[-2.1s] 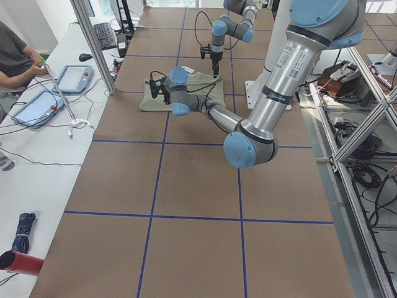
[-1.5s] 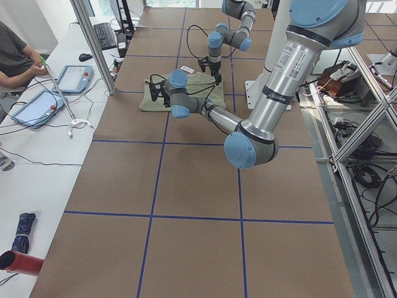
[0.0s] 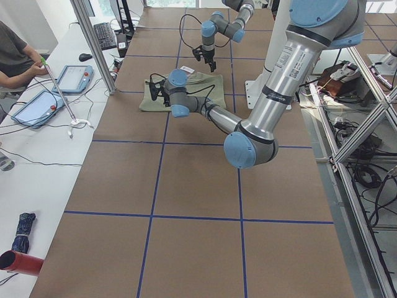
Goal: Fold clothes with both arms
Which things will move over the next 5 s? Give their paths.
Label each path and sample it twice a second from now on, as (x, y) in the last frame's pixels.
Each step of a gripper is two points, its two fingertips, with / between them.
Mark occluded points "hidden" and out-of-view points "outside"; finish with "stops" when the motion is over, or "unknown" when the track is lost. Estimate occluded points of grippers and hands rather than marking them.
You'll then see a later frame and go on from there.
robot's right gripper: (213, 71)/(207, 63) (205, 81)/(200, 73) (204, 81)/(199, 72) (203, 65)/(198, 57) (196, 69)/(191, 61) (183, 80)/(180, 71) (175, 76)/(172, 67) (171, 66)/(168, 57) (183, 67)/(184, 59) (199, 74)/(205, 68) (208, 77)/(215, 72)

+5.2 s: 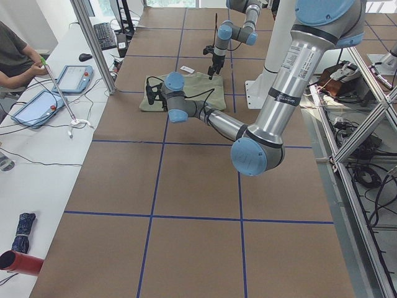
robot's left gripper: (163, 107)/(161, 96) (163, 107)/(161, 97) (163, 107)/(161, 96) (163, 107)/(161, 96) (163, 107)/(161, 96) (163, 107)/(161, 96) (164, 104)/(161, 94) (181, 98)/(177, 87) (200, 100)/(196, 90) (216, 107)/(211, 99) (221, 108)/(216, 101)
robot's right gripper: (210, 79)/(217, 74) (213, 80)/(219, 75) (214, 81)/(220, 76) (214, 81)/(219, 77) (215, 81)/(219, 78) (217, 79)/(217, 79) (217, 77)/(218, 77) stops

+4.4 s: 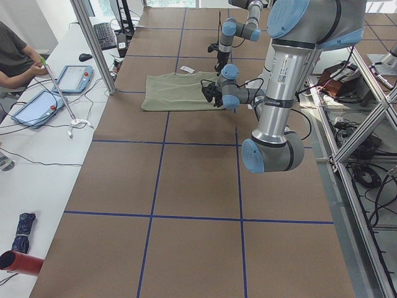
olive green shirt: (185, 92) (185, 92) (185, 92) (185, 92) (186, 92) (191, 91) (196, 91) (195, 91) (192, 91) (189, 91) (186, 90)
robot's left gripper: (214, 106)/(209, 97) (220, 108)/(215, 101) (224, 109)/(219, 103) (226, 109)/(222, 104) (224, 106)/(224, 106) (226, 107)/(226, 107) (237, 96)/(237, 95) (235, 82)/(235, 82) (206, 81)/(205, 81) (182, 91)/(182, 90) (171, 100)/(171, 99)
robot's right gripper: (218, 76)/(219, 75) (218, 76)/(219, 75) (219, 75)/(219, 75) (219, 75)/(219, 75) (219, 75)/(219, 75) (220, 75)/(220, 75) (231, 70)/(231, 70) (231, 61)/(231, 60) (207, 61)/(208, 61) (185, 67)/(186, 67) (175, 72)/(176, 72)

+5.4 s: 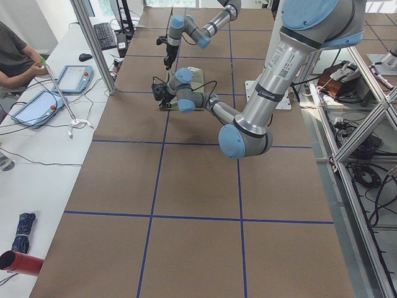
robot's left gripper: (159, 106)/(158, 101) (156, 110)/(154, 102) (154, 126)/(155, 118) (155, 160)/(160, 150) (163, 186)/(168, 171) (173, 192)/(178, 171) (176, 191)/(181, 171) (177, 195)/(181, 174) (180, 198)/(185, 177) (182, 199)/(189, 178) (183, 202)/(190, 181)
robot's right gripper: (167, 69)/(169, 67) (161, 60)/(165, 54) (162, 40)/(164, 35) (170, 13)/(171, 7) (183, 8)/(183, 3) (184, 8)/(184, 4) (185, 9)/(186, 4) stops

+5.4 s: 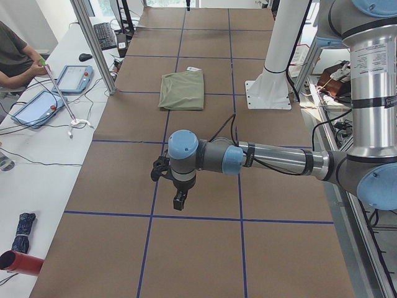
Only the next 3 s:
robot's left gripper: (181, 207)/(189, 186) (178, 206)/(186, 186) (178, 201)/(186, 181) (175, 198)/(184, 178) (176, 201)/(185, 180) (177, 204)/(185, 184) (176, 214)/(183, 192)

